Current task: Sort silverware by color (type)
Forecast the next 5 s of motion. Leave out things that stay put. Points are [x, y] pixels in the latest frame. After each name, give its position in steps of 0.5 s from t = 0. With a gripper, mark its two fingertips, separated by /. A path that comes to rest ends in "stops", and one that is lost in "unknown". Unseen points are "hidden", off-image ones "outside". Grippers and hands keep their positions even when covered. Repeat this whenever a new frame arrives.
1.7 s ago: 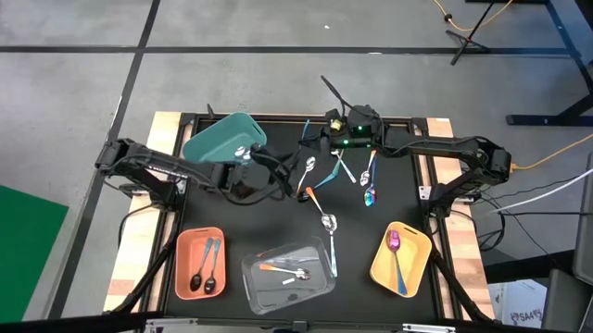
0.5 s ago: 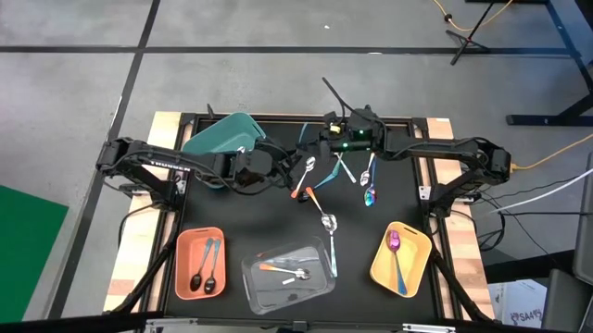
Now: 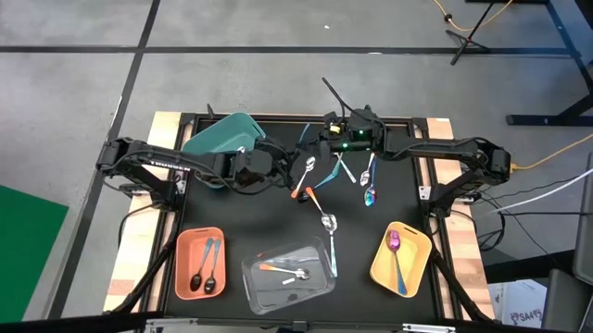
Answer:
black spoon with blue handle: [298, 145] [298, 147] [291, 154] [280, 165] [269, 177] [249, 216] [225, 257] [211, 269] stops
robot's left gripper: [299, 153]/[300, 153] [299, 153]/[299, 153] [299, 153]/[299, 153] [298, 152]/[298, 152] [276, 168]/[276, 168] [249, 227]/[249, 227] [227, 269]/[227, 269] [203, 274]/[203, 274] [201, 266]/[201, 266] [204, 265]/[205, 266] [207, 267]/[207, 268]
robot's right gripper: [297, 146]/[297, 146] [297, 146]/[297, 146] [296, 147]/[297, 145] [300, 142]/[301, 140] [310, 155]/[311, 153] [313, 157]/[314, 154] [318, 162]/[319, 158] [318, 161]/[319, 158] [319, 170]/[320, 167] [315, 184]/[316, 180] [326, 192]/[327, 188]

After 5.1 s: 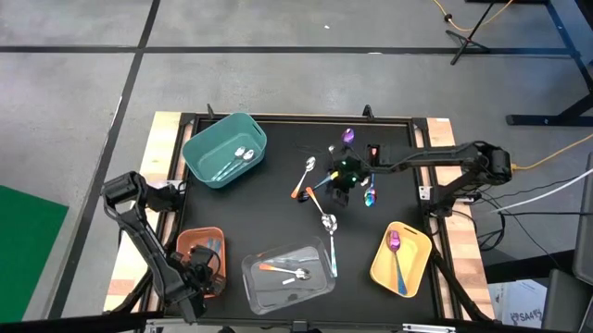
robot's left gripper: [207, 267]/[207, 268] [205, 267]/[210, 269] [203, 269]/[207, 272] [219, 251]/[222, 254] [232, 216]/[235, 219] [239, 198]/[242, 202] [242, 190]/[245, 193] [245, 189]/[248, 193] [243, 189]/[245, 193] [232, 179]/[234, 182] [230, 176]/[232, 180]
robot's right gripper: [326, 194]/[327, 190] [325, 199]/[327, 194] [323, 195]/[325, 191] [321, 196]/[323, 192] [320, 198]/[323, 194] [318, 206]/[321, 202] stops

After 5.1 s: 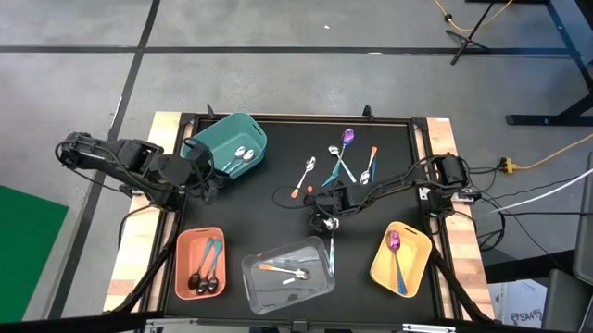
silver spoon with orange handle: [320, 208] [319, 208] [319, 206] [315, 202] [305, 232] [303, 264] [297, 267] stops
robot's left gripper: [230, 176]/[232, 180] [230, 176]/[232, 180] [230, 174]/[232, 177] [230, 171]/[233, 175] [234, 170]/[236, 175] [240, 175]/[242, 179] [242, 176]/[244, 180] stops
robot's right gripper: [317, 208]/[321, 203] [319, 206]/[319, 205] [318, 204]/[318, 204] [315, 203]/[315, 203] [304, 234]/[304, 234] [301, 265]/[301, 265] [296, 264]/[296, 264] [295, 260]/[295, 260] [290, 265]/[290, 265] [296, 266]/[296, 266] [296, 268]/[296, 263]

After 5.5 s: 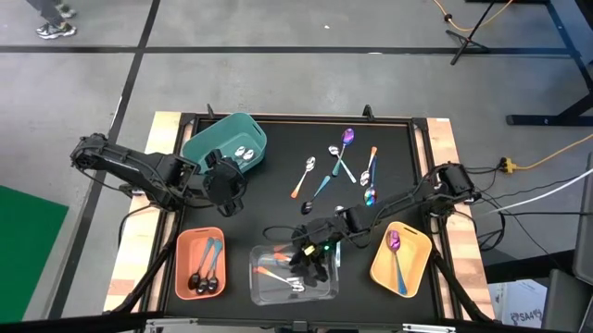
robot's right gripper: [292, 272]/[291, 267] [316, 252]/[314, 246] [349, 227]/[345, 221] [370, 218]/[366, 213] [356, 218]/[352, 214] [349, 221]/[344, 217] [346, 228]/[341, 225] [342, 233]/[337, 231] [342, 234]/[337, 232] [342, 234]/[339, 233] [343, 233]/[343, 233]

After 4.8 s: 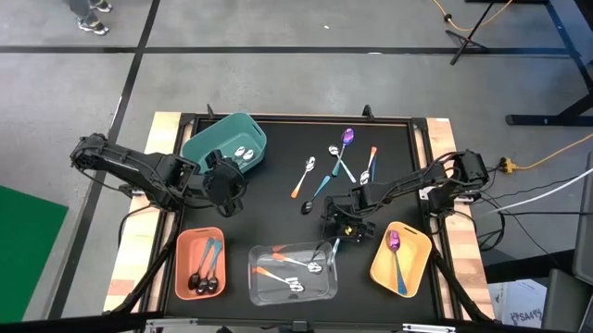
silver spoon with pale blue handle: [341, 231] [347, 225] [351, 218] [345, 203] [322, 179] [307, 174] [302, 176] [300, 180] stops
robot's left gripper: [246, 177]/[248, 183] [246, 177]/[248, 183] [246, 177]/[248, 183] [246, 177]/[248, 182] [258, 168]/[261, 173] [276, 164]/[278, 170] [292, 165]/[296, 175] [302, 174]/[305, 185] [300, 177]/[302, 188] stops
robot's right gripper: [343, 233]/[342, 233] [348, 229]/[348, 229] [353, 215]/[353, 215] [347, 200]/[347, 200] [325, 177]/[324, 176] [310, 170]/[310, 169] [308, 170]/[308, 170] [310, 178]/[310, 178] stops

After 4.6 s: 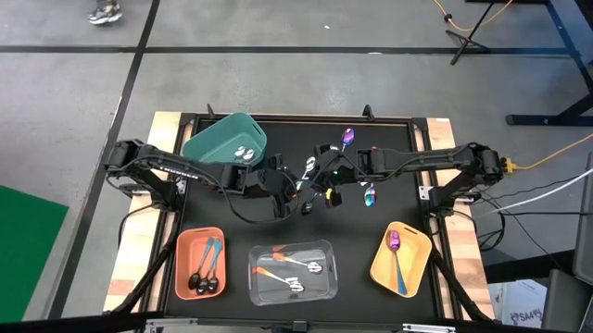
silver spoon with pale blue handle: [299, 183] [300, 183] [300, 183] [300, 183] [300, 183] [300, 183] [300, 183] [293, 179] [278, 165] [258, 139] [228, 144]
robot's left gripper: [299, 180]/[301, 188] [299, 179]/[301, 188] [299, 173]/[301, 185] [298, 175]/[299, 186] [297, 179]/[298, 184] [297, 182]/[298, 184] [297, 181]/[298, 184] [297, 180]/[298, 182] [289, 162]/[290, 165] [249, 144]/[250, 146] [223, 147]/[224, 148]
robot's right gripper: [308, 181]/[308, 180] [309, 181]/[309, 181] [312, 185]/[312, 185] [314, 186]/[314, 186] [314, 186]/[314, 185] [314, 186]/[314, 185] [314, 186]/[314, 185] [315, 186]/[315, 178] [333, 164]/[333, 155] [340, 152]/[341, 144] [341, 151]/[342, 143]

